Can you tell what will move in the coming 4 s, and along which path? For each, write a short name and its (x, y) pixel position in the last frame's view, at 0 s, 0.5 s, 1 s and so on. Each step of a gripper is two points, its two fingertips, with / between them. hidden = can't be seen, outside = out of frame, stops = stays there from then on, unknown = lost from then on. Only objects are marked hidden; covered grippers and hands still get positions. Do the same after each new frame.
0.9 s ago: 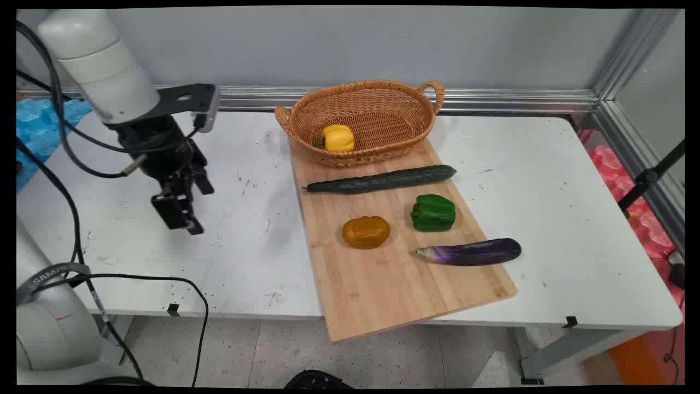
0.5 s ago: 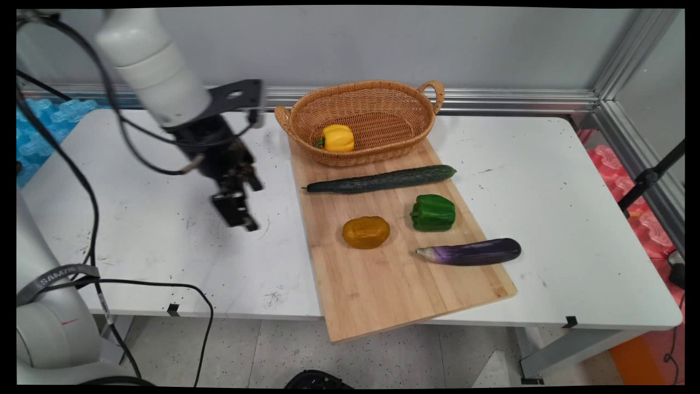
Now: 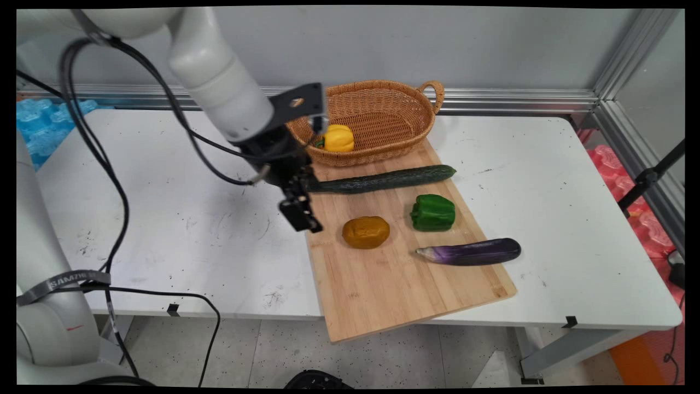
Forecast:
brown potato: (366, 232) (366, 232) (366, 232) (367, 231) (371, 217) (378, 190) (384, 150) (387, 117) (386, 111)
robot gripper: (317, 229)/(315, 188) (348, 238)/(346, 196) (363, 244)/(359, 203) (372, 243)/(366, 211) (379, 228)/(372, 202) (386, 201)/(378, 178) (392, 161)/(384, 139) (394, 126)/(386, 106) (393, 120)/(385, 101)

